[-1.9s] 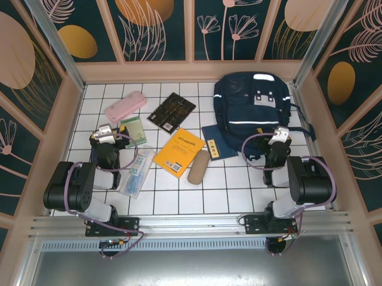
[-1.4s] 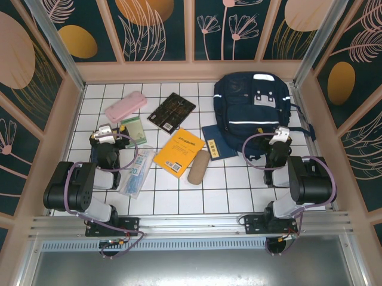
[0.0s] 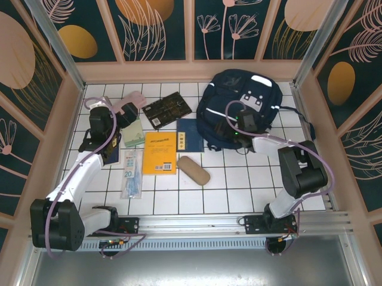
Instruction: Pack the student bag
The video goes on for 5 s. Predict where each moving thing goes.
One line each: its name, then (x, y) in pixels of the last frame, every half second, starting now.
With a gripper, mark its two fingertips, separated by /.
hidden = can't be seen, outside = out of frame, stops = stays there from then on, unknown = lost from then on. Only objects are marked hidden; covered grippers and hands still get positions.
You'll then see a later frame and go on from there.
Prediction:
navy backpack: (238, 108) (244, 108) (250, 108) (250, 108) (248, 108) (245, 109) (242, 110) (238, 112) (234, 114) stops
small green notebook: (132, 132) (128, 133) (124, 133) stops
orange book: (160, 153) (156, 155) (152, 156) stops
blue book with yellow label: (190, 135) (184, 135) (178, 135) stops
blue book with yellow label: (106, 147) (101, 147) (96, 148) stops
robot's left gripper: (116, 116)/(131, 106) (162, 122)/(174, 114) (194, 125)/(205, 119) (197, 126)/(209, 118) (212, 126)/(221, 118) (227, 127)/(228, 127) (213, 121)/(213, 121) (198, 108)/(198, 108) (195, 110)/(200, 108) (190, 138)/(200, 132) (194, 120)/(194, 120)
robot's right gripper: (220, 129)/(236, 136) (207, 127)/(225, 133) (253, 109)/(267, 119) (220, 119)/(234, 127) (261, 106)/(274, 116) (267, 116)/(280, 127) (268, 114)/(281, 125) (267, 113)/(278, 125) (265, 118)/(265, 118) (262, 124)/(263, 124) (265, 121)/(265, 122)

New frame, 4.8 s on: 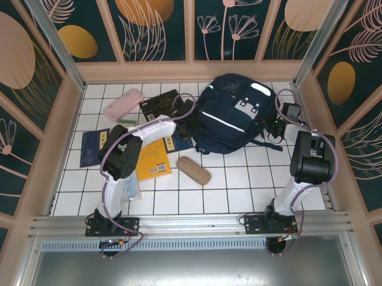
navy backpack: (233, 114) (230, 111) (230, 114) (229, 114) (226, 113) (225, 112) (223, 110) (222, 110) (221, 109) stops
robot's left gripper: (195, 132)/(196, 132) (186, 105)/(187, 105) (179, 105)/(193, 101) (213, 132)/(221, 131) (228, 146)/(231, 146) (224, 144)/(227, 145) (225, 145)/(227, 145) (224, 145)/(226, 146) (220, 135)/(224, 135) (221, 130)/(227, 130) (222, 129)/(228, 128)
robot's right gripper: (264, 122)/(264, 122) (251, 134)/(251, 135) (244, 137)/(250, 143) (248, 139)/(250, 141) (245, 133)/(245, 134) (243, 136)/(243, 136) (244, 131)/(244, 131) (243, 126)/(243, 127) (241, 127)/(242, 127) (240, 124)/(242, 127) (237, 133)/(243, 139)

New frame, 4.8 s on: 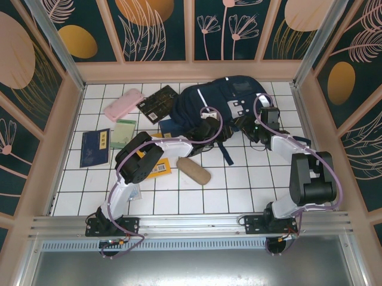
robot's left gripper: (221, 130)/(227, 129) (223, 128)/(228, 127) (223, 127)/(229, 126) (221, 124)/(227, 123) (218, 125)/(223, 124) (218, 126)/(223, 125) (215, 129)/(221, 128) (213, 132)/(217, 132) (225, 128)/(228, 129) (224, 131)/(227, 132) (224, 131)/(225, 131)
robot's right gripper: (237, 124)/(244, 130) (233, 143)/(238, 146) (230, 134)/(235, 137) (237, 130)/(237, 130) (239, 132)/(241, 133) (238, 129)/(245, 135) (236, 123)/(241, 127) (237, 124)/(238, 125) stops

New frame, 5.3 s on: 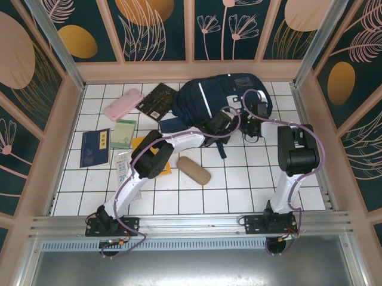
navy backpack: (222, 103) (222, 104) (224, 104) (227, 105) (239, 107) (242, 108) (244, 107) (246, 108) (249, 109) (253, 109) (249, 109)
blue book with yellow label: (176, 135) (176, 135) (177, 137) (179, 140) (186, 147) (189, 151) (189, 151) (191, 153) stops
brown glasses case: (193, 170) (193, 170) (193, 170) (193, 170) (194, 174) (194, 176) (194, 177) (192, 180) (190, 183) stops
robot's left gripper: (223, 131)/(225, 132) (221, 132)/(221, 132) (203, 129)/(203, 129) (192, 126)/(193, 126) (209, 131)/(209, 131) (214, 137)/(214, 137) (206, 129)/(206, 129) (190, 110)/(191, 110) (177, 115)/(178, 115) (191, 122)/(198, 123) (203, 123)/(210, 123)
robot's right gripper: (237, 124)/(238, 125) (238, 124)/(238, 125) (246, 125)/(246, 126) (249, 123)/(253, 128) (235, 122)/(242, 131) (222, 129)/(227, 140) (227, 129)/(228, 129) (240, 126)/(240, 126) (257, 131)/(257, 132) (261, 128)/(267, 135) (241, 126)/(249, 133)

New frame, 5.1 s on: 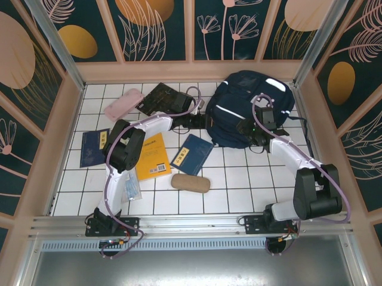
robot's left gripper: (203, 124)/(210, 123) (198, 118)/(205, 115) (203, 121)/(208, 118) (206, 121)/(209, 119) (206, 122)/(209, 120) (208, 122)/(210, 120) (209, 124)/(212, 123) (210, 124)/(211, 124) (205, 120)/(205, 120) (207, 121)/(207, 121) (222, 135)/(222, 135)
robot's right gripper: (241, 127)/(248, 133) (240, 130)/(248, 136) (241, 130)/(248, 136) (241, 130)/(248, 136) (240, 130)/(248, 137) (240, 131)/(248, 137) (240, 132)/(248, 138) (240, 132)/(248, 138) (235, 130)/(243, 136) (217, 138)/(225, 143) (247, 137)/(255, 145)

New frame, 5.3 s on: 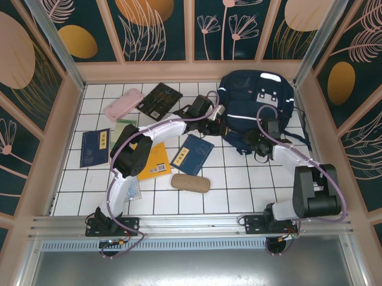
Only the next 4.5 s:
robot's left gripper: (225, 132)/(226, 132) (222, 134)/(227, 134) (223, 133)/(230, 133) (224, 135)/(230, 134) (226, 137)/(230, 136) (227, 136)/(227, 136) (222, 136)/(222, 136) (215, 131)/(215, 131) (207, 124)/(207, 124) (206, 126)/(207, 126)
robot's right gripper: (247, 138)/(255, 145) (247, 137)/(255, 144) (247, 137)/(255, 144) (247, 137)/(255, 144) (247, 137)/(255, 145) (247, 138)/(255, 145) (231, 139)/(239, 146) (244, 144)/(251, 152) (248, 143)/(255, 151) (248, 141)/(256, 148)

